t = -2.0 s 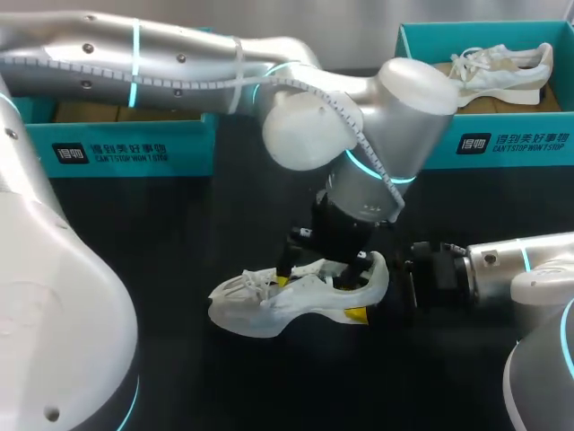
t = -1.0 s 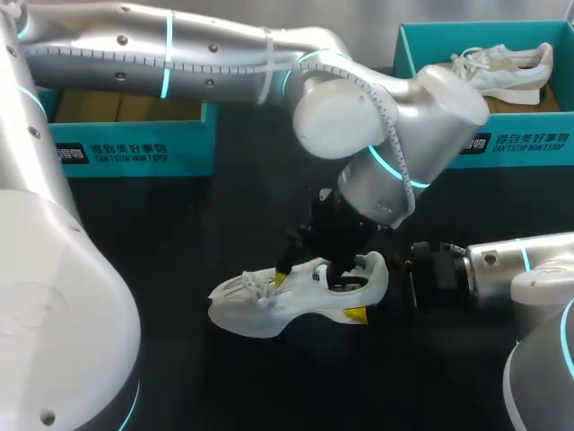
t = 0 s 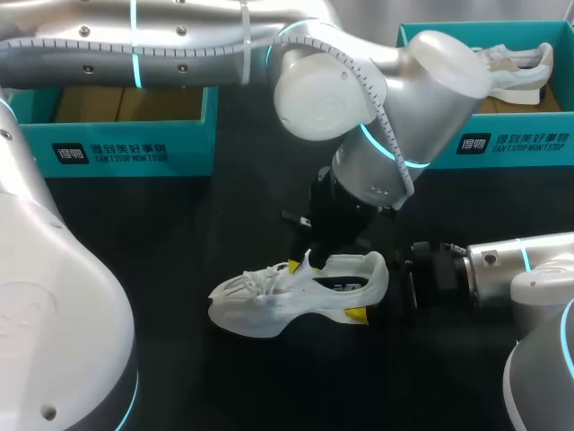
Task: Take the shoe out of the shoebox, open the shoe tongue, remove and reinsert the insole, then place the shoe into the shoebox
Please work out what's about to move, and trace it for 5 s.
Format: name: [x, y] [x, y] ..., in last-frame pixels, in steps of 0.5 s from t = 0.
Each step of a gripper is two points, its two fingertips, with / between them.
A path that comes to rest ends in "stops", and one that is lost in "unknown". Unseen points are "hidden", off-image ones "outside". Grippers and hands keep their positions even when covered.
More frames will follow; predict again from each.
robot's left gripper: [289, 274]/[300, 278] [284, 277]/[287, 278] [240, 283]/[242, 283] [218, 282]/[221, 280] [206, 299]/[208, 298] [200, 315]/[210, 312] [198, 307]/[222, 302] [210, 271]/[235, 265] [230, 237]/[253, 234] [253, 211]/[274, 216] [304, 196]/[305, 197]

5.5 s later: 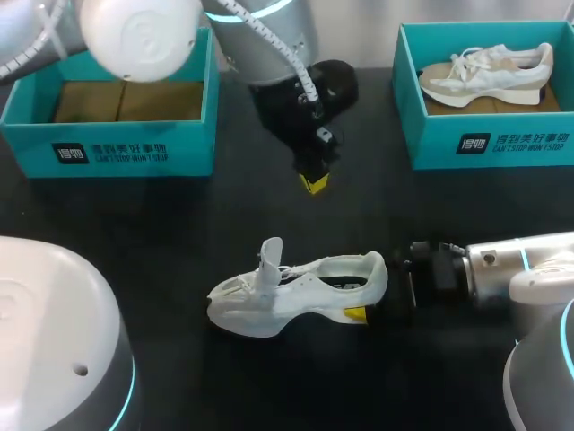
robot's left gripper: [316, 193]/[317, 194] [335, 220]/[336, 221] [336, 232]/[336, 233] [337, 250]/[337, 251] [339, 274]/[339, 275] [344, 293]/[344, 294] [333, 301]/[333, 301] [318, 309]/[318, 310] [307, 306]/[305, 320] [310, 297]/[307, 318] [311, 295]/[310, 310]

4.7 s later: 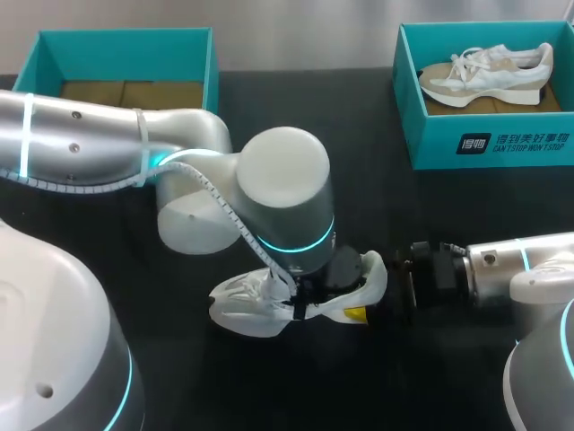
blue insole: [300, 297] [300, 294] [301, 292] [301, 290] [301, 287] [301, 284] [305, 280] [311, 275] [317, 270] stops
robot's left gripper: [310, 295]/[308, 315] [310, 294]/[309, 307] [309, 289]/[308, 301] [311, 293]/[310, 296] [313, 283]/[313, 285] [313, 274]/[313, 276] [305, 264]/[305, 266] [320, 260]/[320, 262] [338, 249]/[341, 270] [334, 233]/[339, 279] [336, 243]/[342, 284]

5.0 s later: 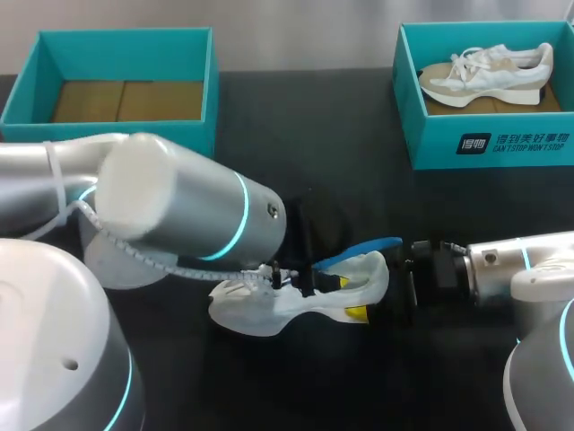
blue insole: [317, 270] [317, 270] [317, 270] [319, 269] [331, 263] [362, 247] [391, 222] [384, 191] [377, 159] [352, 147] [319, 141]
robot's left gripper: [336, 243]/[342, 284] [341, 244]/[350, 283] [346, 245]/[353, 273] [353, 252]/[357, 269] [368, 252]/[369, 255] [404, 239]/[404, 242] [425, 217]/[425, 220] [414, 180]/[414, 182] [404, 162]/[403, 165] [379, 132]/[379, 135] [344, 116]/[344, 119]

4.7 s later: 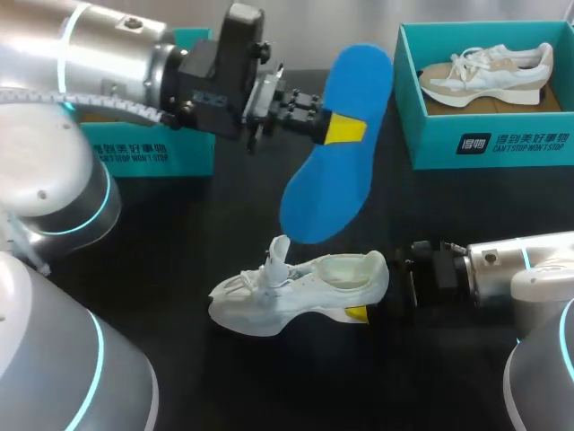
blue insole: [337, 148] [308, 136] [294, 128] stops
robot's left gripper: [362, 133]/[362, 136] [332, 115]/[332, 118] [316, 108]/[315, 111] stops
robot's right gripper: [345, 315]/[343, 278] [345, 315]/[343, 278] [345, 315]/[343, 278] [346, 316]/[344, 278] [356, 320]/[354, 279] [371, 319]/[369, 279] [371, 310]/[372, 271] [370, 303]/[374, 264] [368, 304]/[372, 265] [365, 304]/[370, 263] [356, 282]/[357, 242]

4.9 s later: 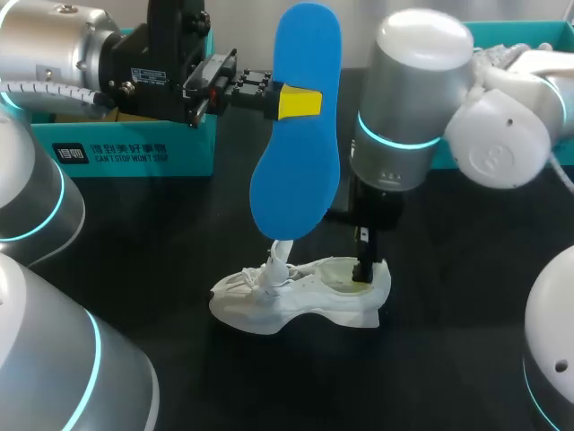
white sneaker: [300, 295] [300, 295] [300, 295] [299, 291] [298, 286] [295, 274] [297, 269] [300, 266] [299, 264] [301, 266] [302, 268]
robot's right gripper: [358, 288]/[360, 247] [342, 276]/[341, 238] [332, 285]/[332, 248] [329, 283]/[329, 269] [327, 277]/[327, 275] [327, 269]/[328, 267] [328, 268]/[330, 267] [328, 270]/[329, 269] [320, 274]/[322, 274] [322, 277]/[324, 277] [323, 285]/[325, 284]

